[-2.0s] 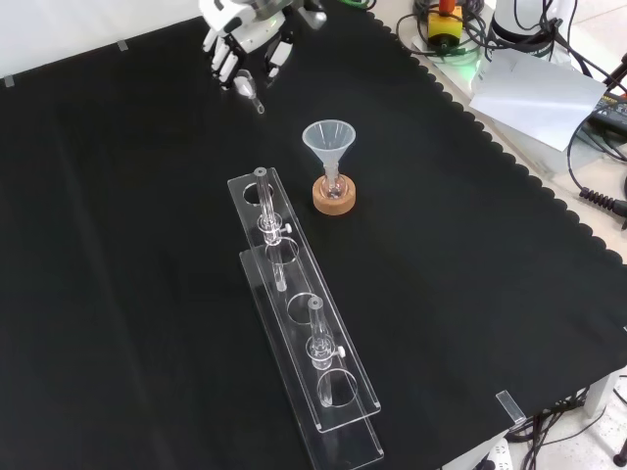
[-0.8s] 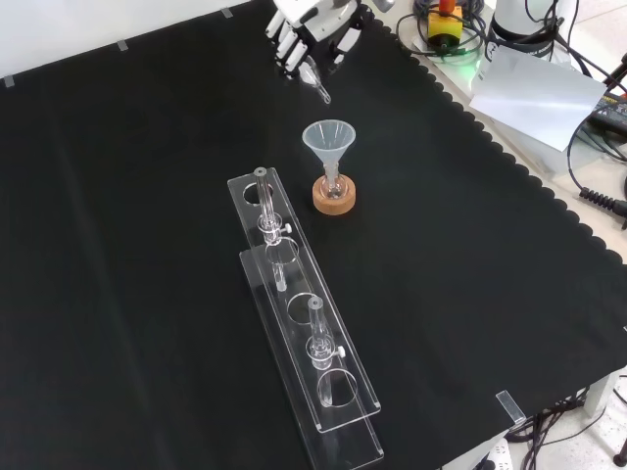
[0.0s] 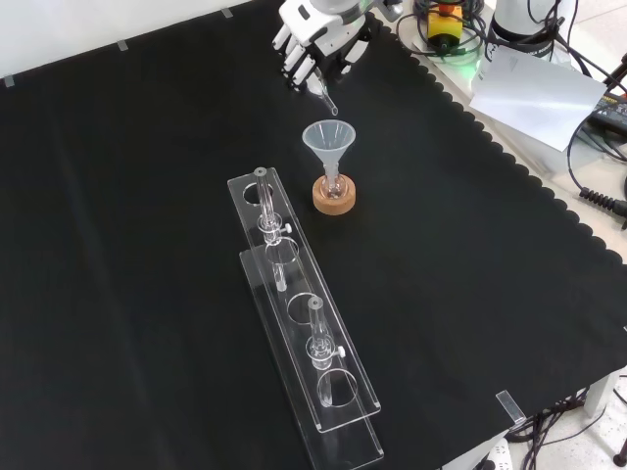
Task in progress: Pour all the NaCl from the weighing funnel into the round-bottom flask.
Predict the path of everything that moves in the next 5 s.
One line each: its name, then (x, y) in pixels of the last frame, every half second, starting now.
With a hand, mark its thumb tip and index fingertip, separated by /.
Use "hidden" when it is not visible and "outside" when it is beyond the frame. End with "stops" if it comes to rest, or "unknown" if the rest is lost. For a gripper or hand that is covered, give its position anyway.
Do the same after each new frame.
white five-fingered robot hand: (340, 78)/(299, 89) (334, 82)/(294, 96) stops

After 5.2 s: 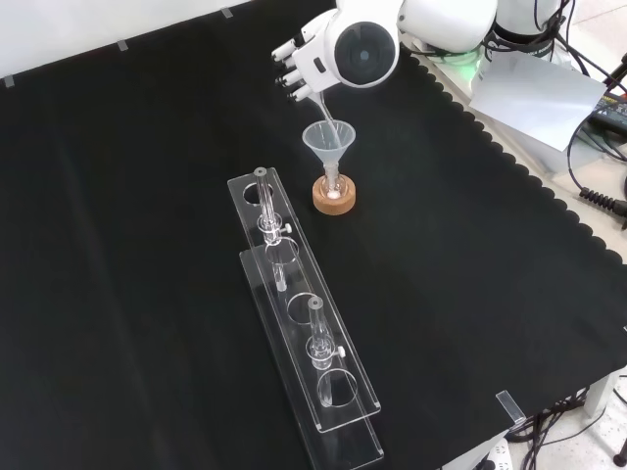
glass weighing funnel: (318, 100) (318, 101) (319, 101) (322, 101) stops
white five-fingered robot hand: (332, 84)/(293, 99) (332, 85)/(293, 100) (333, 85)/(293, 101) (335, 86)/(295, 101) (336, 86)/(297, 101) (337, 88)/(299, 103) (339, 90)/(300, 105) (339, 91)/(302, 107) (340, 92)/(303, 108) (339, 91)/(301, 107) (337, 90)/(298, 105)

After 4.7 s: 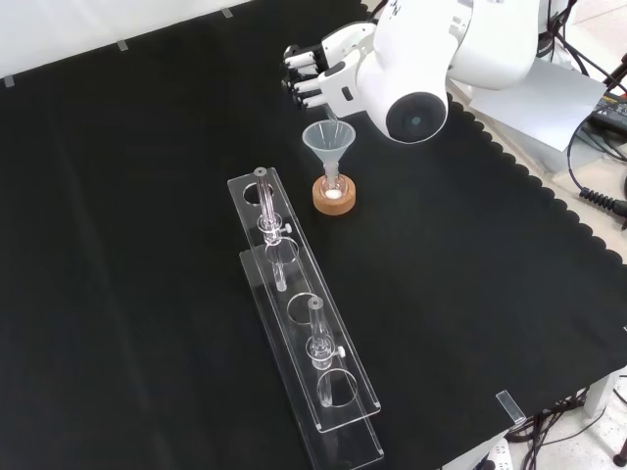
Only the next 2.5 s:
glass weighing funnel: (326, 107) (323, 104) (316, 101) (309, 96) stops
white five-fingered robot hand: (338, 91)/(300, 106) (335, 88)/(295, 104) (329, 85)/(290, 101) (325, 79)/(284, 94) (324, 74)/(281, 86) (327, 78)/(284, 91)

